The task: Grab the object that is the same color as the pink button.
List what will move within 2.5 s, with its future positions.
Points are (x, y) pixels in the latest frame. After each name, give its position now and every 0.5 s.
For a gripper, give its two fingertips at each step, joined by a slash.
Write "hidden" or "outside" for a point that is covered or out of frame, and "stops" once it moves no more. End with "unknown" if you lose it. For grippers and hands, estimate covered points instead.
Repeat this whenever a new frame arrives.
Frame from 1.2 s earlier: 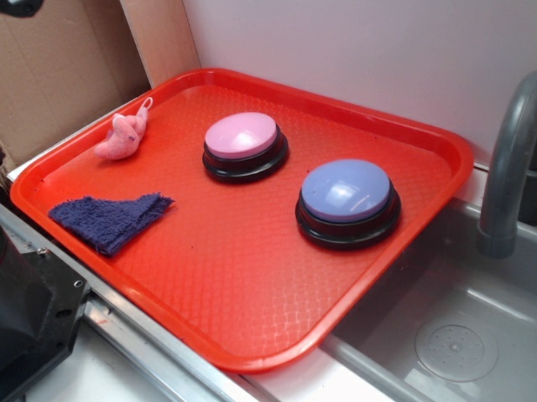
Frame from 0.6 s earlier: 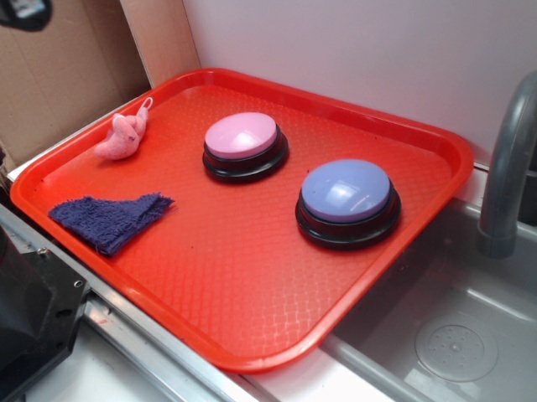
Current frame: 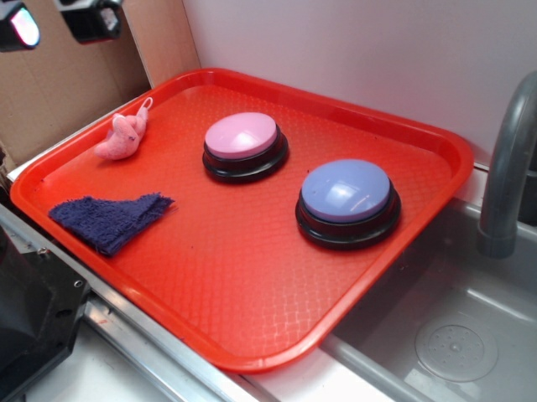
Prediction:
pink plush toy: (123, 137) (123, 137) (123, 137) (123, 138) (113, 117) (101, 91)
robot's right gripper: (40, 53)/(104, 45) (77, 88)/(136, 77) (94, 132)/(148, 121) (105, 152)/(154, 140) (114, 147)/(146, 141) (110, 102)/(141, 101)

